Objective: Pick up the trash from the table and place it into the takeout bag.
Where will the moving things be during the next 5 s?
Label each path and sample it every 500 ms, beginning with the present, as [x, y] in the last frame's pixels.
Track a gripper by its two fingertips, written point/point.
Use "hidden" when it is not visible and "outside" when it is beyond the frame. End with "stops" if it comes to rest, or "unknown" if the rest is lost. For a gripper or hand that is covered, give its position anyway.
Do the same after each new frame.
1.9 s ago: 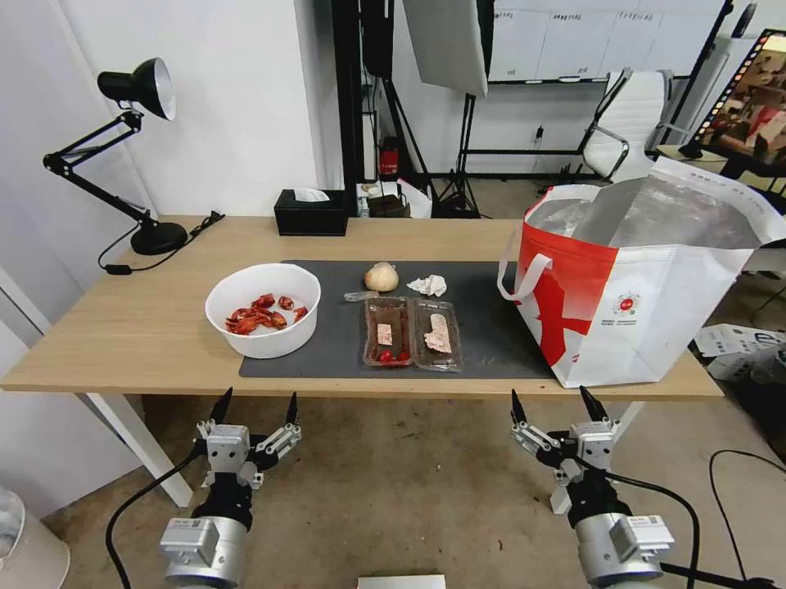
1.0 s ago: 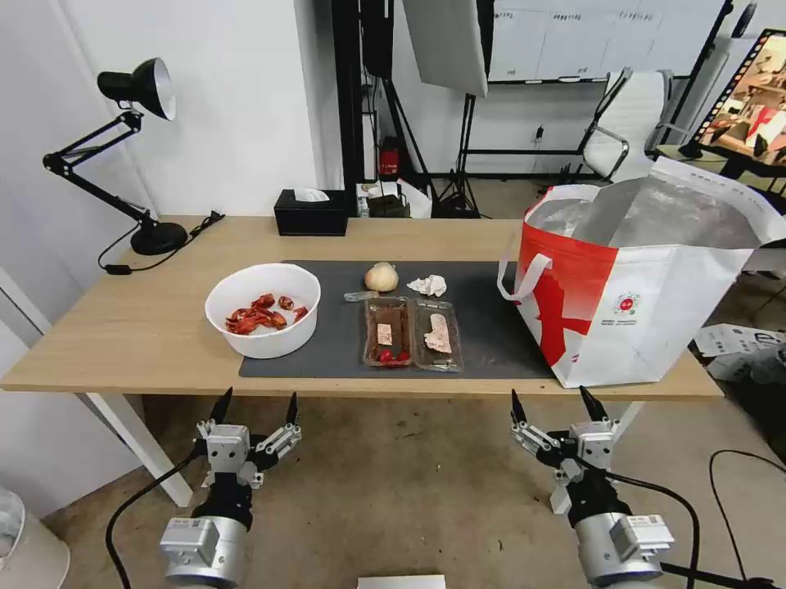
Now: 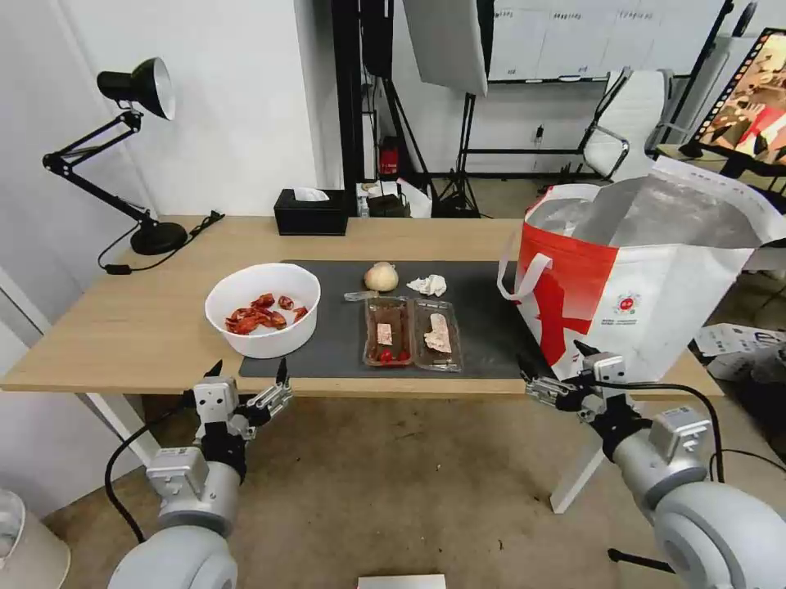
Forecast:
clear plastic clamshell food box: [411, 334] [411, 334] [411, 334] [411, 334] [412, 333] [413, 331] [414, 329] [394, 323] [391, 329] stops
robot's left gripper: [218, 364]/[284, 360] [218, 365]/[285, 361] [213, 370]/[280, 367] [208, 377]/[276, 374] [203, 384]/[271, 381] [201, 389]/[269, 386] [200, 389]/[269, 386] [199, 391]/[268, 388] [196, 394]/[265, 390] [216, 381]/[281, 377] [285, 354]/[330, 345]
robot's right gripper: [579, 343]/[520, 356] [573, 347]/[515, 358] [456, 379]/[438, 341] [422, 371]/[403, 332] [412, 369]/[393, 329] [412, 371]/[393, 330] [446, 358]/[427, 319] [429, 318]/[405, 284] [405, 330]/[380, 297] [392, 270]/[371, 287] [388, 293]/[386, 295]

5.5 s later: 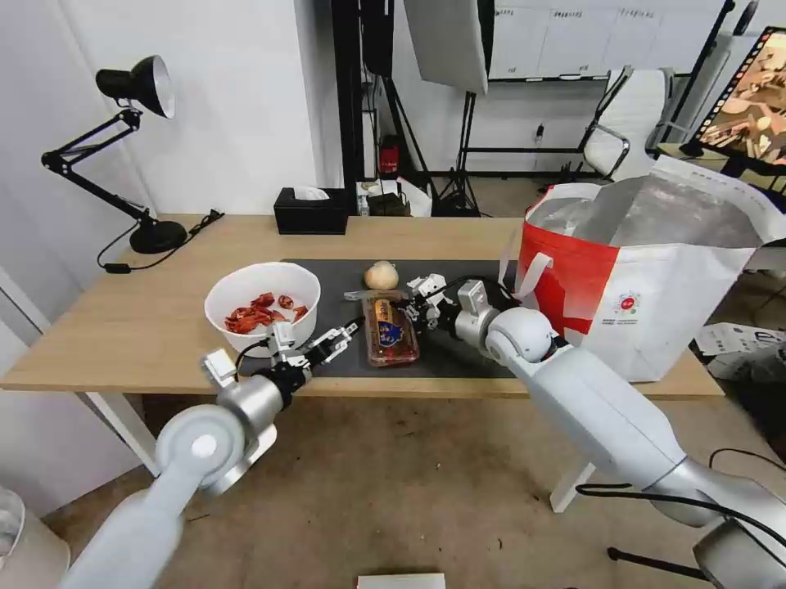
clear plastic clamshell food box: [391, 329] [391, 329] [391, 329] [391, 329] [394, 326] [395, 325] [479, 267] [562, 208] [646, 150] [646, 195] hidden
robot's left gripper: [332, 337]/[362, 317] [344, 344]/[376, 323] [352, 346]/[384, 326] [364, 345]/[393, 328] [377, 340]/[388, 334] [381, 338]/[382, 338] [357, 257]/[357, 257] [477, 123]/[477, 123] [602, 170]/[602, 170] [605, 190]/[606, 193] [575, 155]/[600, 191]
robot's right gripper: [393, 303]/[392, 303] [396, 306]/[395, 306] [397, 308]/[397, 309] [397, 309]/[397, 309] [397, 308]/[397, 308] [396, 294]/[396, 294] [465, 291]/[443, 293] [512, 340]/[462, 353] [531, 341]/[479, 353] [544, 340]/[490, 351] [544, 339]/[490, 350]

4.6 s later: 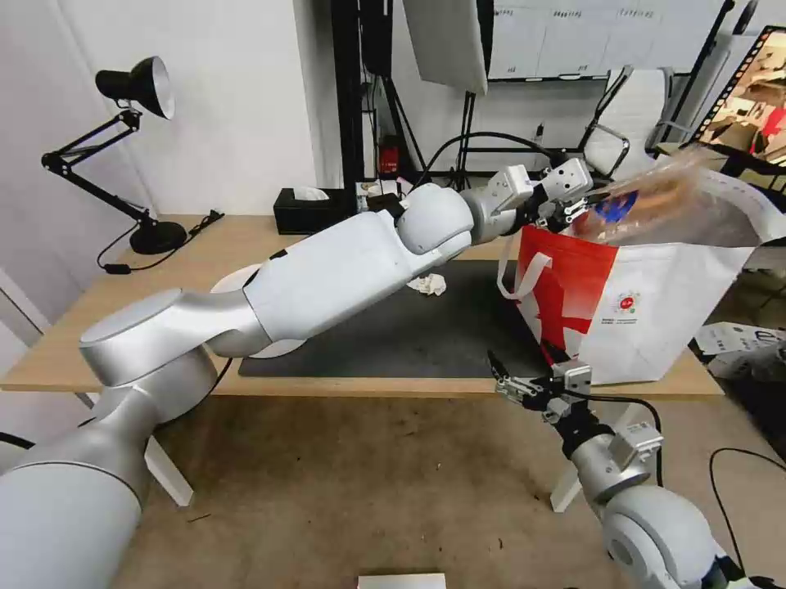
robot's left gripper: [603, 186]/[608, 195] [550, 146]/[584, 186] [358, 215]/[409, 252] [286, 339]/[342, 367] [282, 372]/[338, 396] [286, 373]/[341, 396] [280, 369]/[336, 391] [267, 370]/[323, 390] [260, 375]/[316, 392] stops
robot's right gripper: [545, 342]/[491, 353] [547, 335]/[491, 346] [571, 326]/[511, 338] [586, 357]/[523, 367] [576, 393]/[516, 401] [572, 395]/[512, 404] [518, 365]/[467, 381] [459, 301]/[413, 313] [466, 273]/[422, 278] [452, 270]/[411, 275] [447, 279]/[412, 282]

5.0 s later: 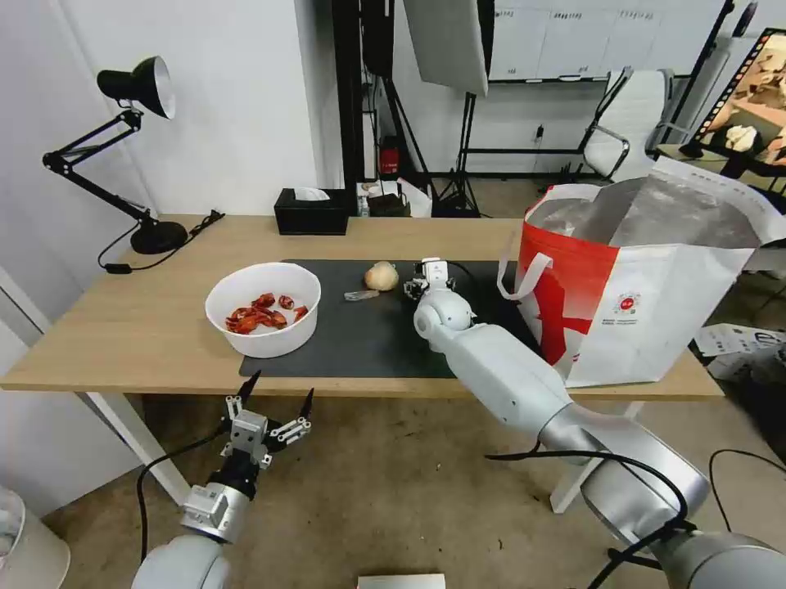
crumpled white tissue: [427, 285] [434, 281] [506, 223] [598, 180] hidden hidden hidden hidden hidden hidden hidden
robot's right gripper: [447, 279]/[412, 282] [437, 282]/[426, 282] [443, 207]/[443, 207] [599, 172]/[598, 172] [624, 192]/[586, 193] [564, 199]/[503, 207] [529, 324]/[475, 343] [532, 394]/[479, 410] [523, 379]/[472, 395] [466, 261]/[423, 273] [406, 248]/[366, 261]

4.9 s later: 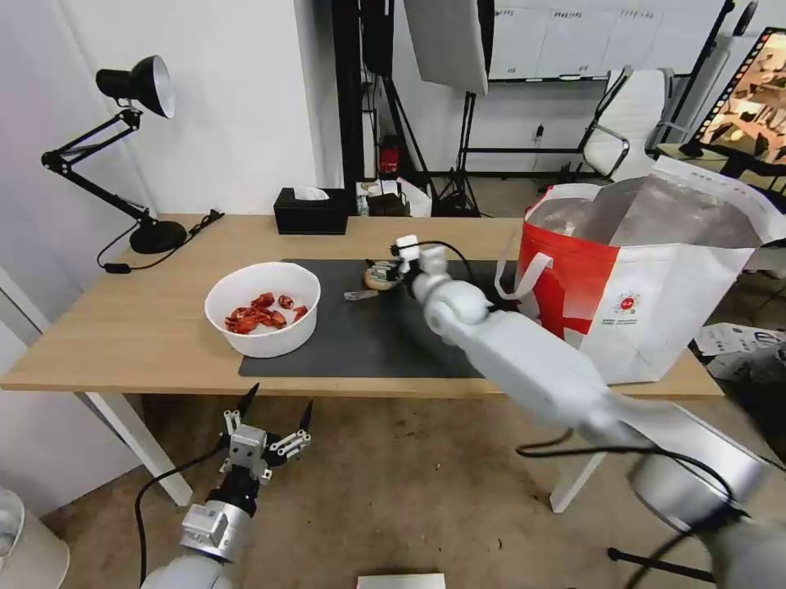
pale yellow onion: [381, 277] [381, 277] [378, 277] [391, 264] [472, 200] [606, 169] [604, 196] hidden hidden hidden hidden
small clear plastic piece: [361, 296] [361, 296] [359, 296] [373, 283] [458, 231] [587, 204] [572, 226] hidden hidden hidden hidden
robot's left gripper: [256, 387]/[313, 403] [246, 387]/[304, 402] [245, 385]/[303, 400] [245, 386]/[303, 401] [249, 383]/[308, 399] [257, 383]/[316, 401] [254, 385]/[315, 404] [253, 380]/[316, 399] [231, 380]/[300, 396] [242, 385]/[307, 401] [242, 386]/[306, 402]
robot's right gripper: [409, 249]/[369, 260] [397, 259]/[360, 273] [396, 271]/[364, 282] [391, 270]/[378, 274] [474, 192]/[470, 193] [620, 186]/[613, 186] [634, 200]/[590, 203] [628, 191]/[559, 191] [548, 260]/[491, 275] [553, 389]/[499, 398] [540, 403]/[487, 411]

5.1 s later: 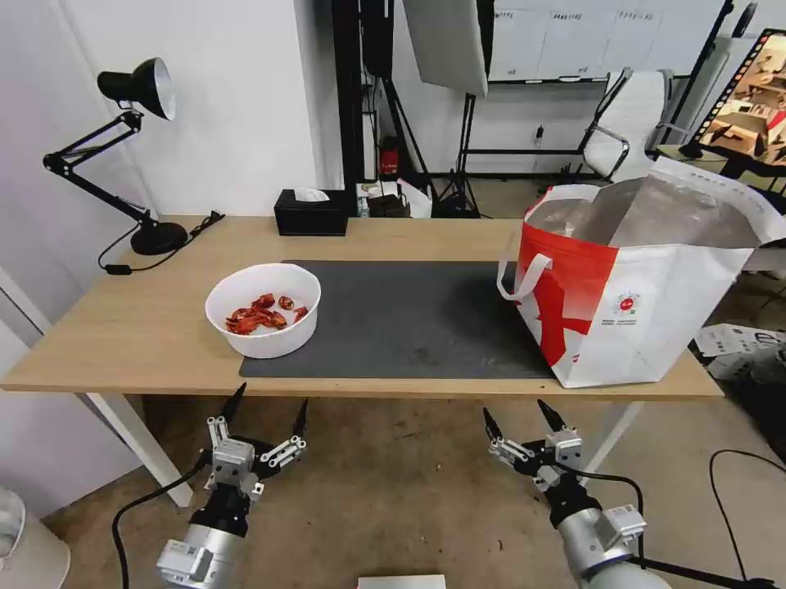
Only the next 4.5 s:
white bowl of crayfish shells: [263, 309] [263, 309] [263, 309] [263, 309] [263, 309] [264, 310] [267, 315] [276, 297] [287, 268] [342, 228]
robot's left gripper: [242, 387]/[306, 402] [242, 388]/[306, 403] [225, 353]/[290, 368] [185, 284]/[238, 283] [186, 297]/[231, 291] [203, 309]/[240, 298] [221, 311]/[235, 307] [231, 300]/[231, 300] [243, 240]/[243, 240] [266, 224]/[266, 224]

